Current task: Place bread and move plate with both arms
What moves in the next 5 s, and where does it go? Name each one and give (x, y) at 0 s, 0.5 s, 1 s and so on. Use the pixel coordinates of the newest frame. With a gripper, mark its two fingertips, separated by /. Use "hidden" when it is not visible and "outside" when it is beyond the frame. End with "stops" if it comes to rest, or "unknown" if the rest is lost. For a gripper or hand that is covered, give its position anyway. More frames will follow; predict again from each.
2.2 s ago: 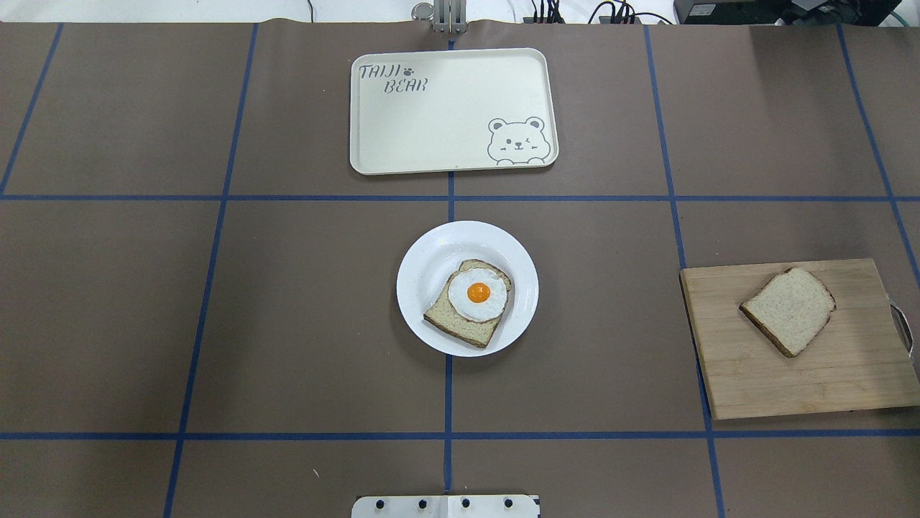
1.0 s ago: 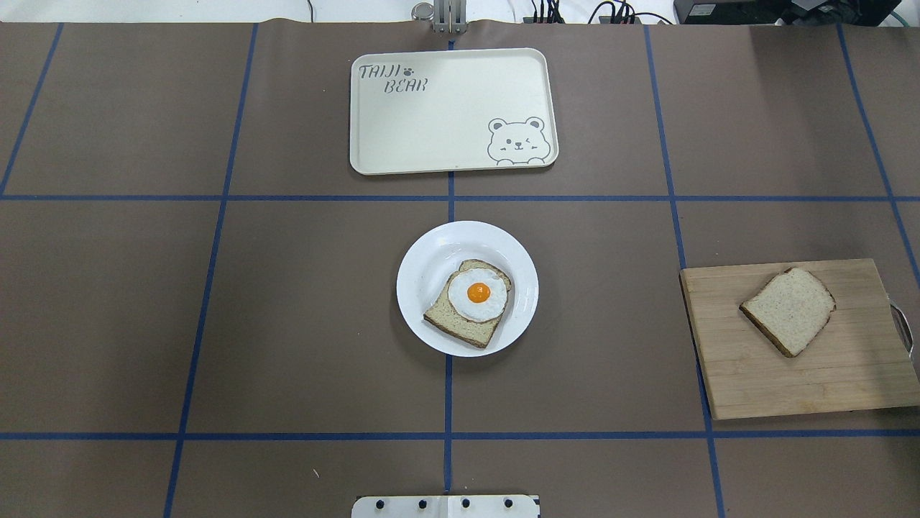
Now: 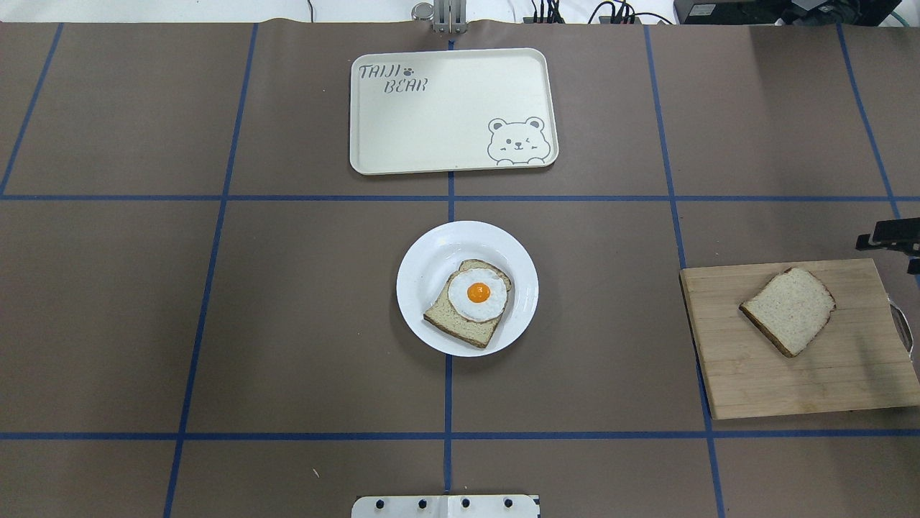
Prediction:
plain bread slice: (788, 311) (788, 311) (788, 311) (788, 311) (788, 311) (788, 312) (786, 314) (778, 311) (752, 289) (683, 250) (566, 245)
robot's right gripper: (860, 242)/(908, 264) (807, 270)/(852, 294) (799, 297)/(835, 318) (807, 309)/(839, 327) (803, 314)/(833, 330) (804, 316)/(827, 328) (813, 322)/(816, 323) (813, 315)/(816, 316) (796, 286)/(797, 287) (722, 241)/(723, 242) (599, 236)/(600, 236)

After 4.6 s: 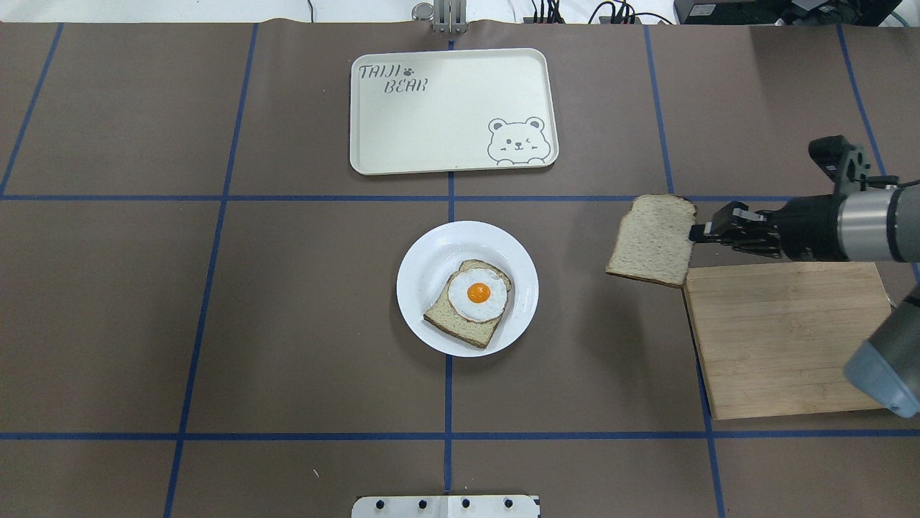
plain bread slice: (653, 240) (534, 247) (475, 286) (467, 299) stops
robot's left gripper: outside outside outside outside outside outside outside outside/(36, 155) (138, 206)/(172, 199) (270, 259)/(304, 244) (339, 283)/(368, 269)
robot's right gripper: (689, 234)/(690, 235) (565, 239)/(567, 240) (502, 280)/(503, 280) (498, 298)/(500, 298) (501, 294)/(504, 295) (517, 246)/(547, 259) (602, 178)/(649, 189) (738, 143)/(792, 140) (903, 171)/outside outside outside

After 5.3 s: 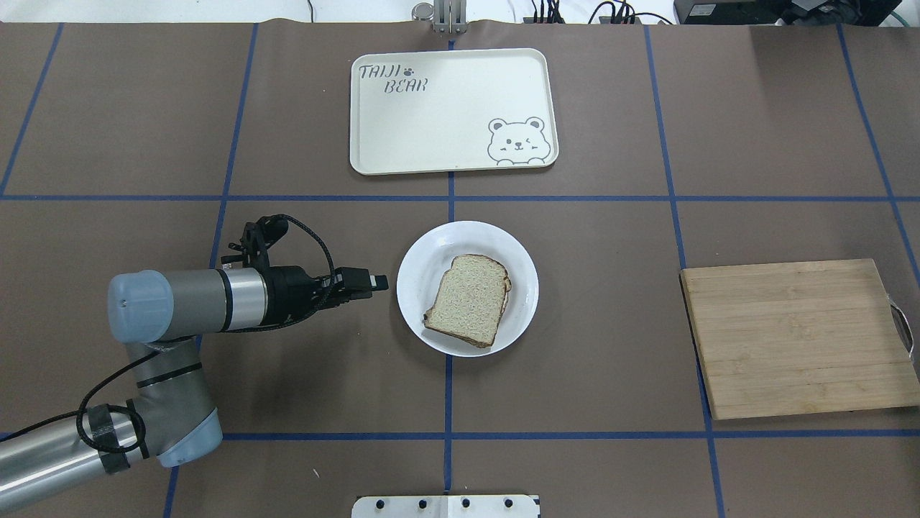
plain bread slice: (467, 299) (467, 299) (467, 299) (468, 300) (472, 301) (481, 300) (484, 257) (479, 183) (470, 112) (463, 95) (454, 99)
brown-crusted bread slice: (467, 304) (467, 304) (467, 304) (468, 304) (472, 304) (480, 303) (483, 261) (479, 189) (470, 118) (463, 101) (455, 106)
round white plate: (467, 288) (467, 288) (467, 288) (468, 288) (472, 288) (479, 287) (480, 246) (472, 176) (457, 109) (447, 92) (443, 97)
robot's left gripper: (368, 291)/(387, 280) (385, 293)/(400, 285) (402, 303)/(417, 296) (415, 311)/(428, 305) (423, 308)/(425, 307) (428, 306)/(430, 305) (438, 287)/(440, 285) (433, 203)/(434, 201) (431, 140)/(432, 137) (424, 129)/(425, 127) (420, 136)/(428, 123)

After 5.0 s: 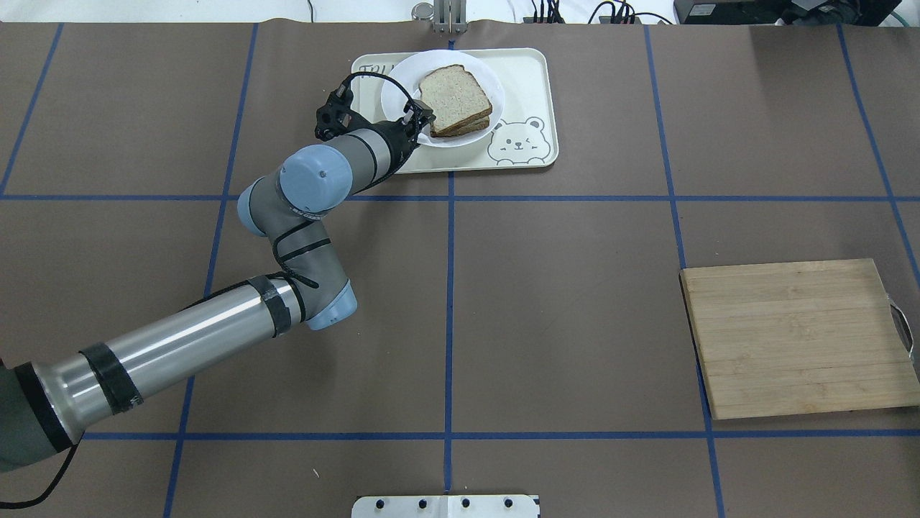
robot's left gripper: (418, 138)/(429, 120) (393, 156)/(419, 120) (352, 164)/(394, 138) (189, 140)/(245, 142) outside/(47, 141) outside outside outside outside outside outside

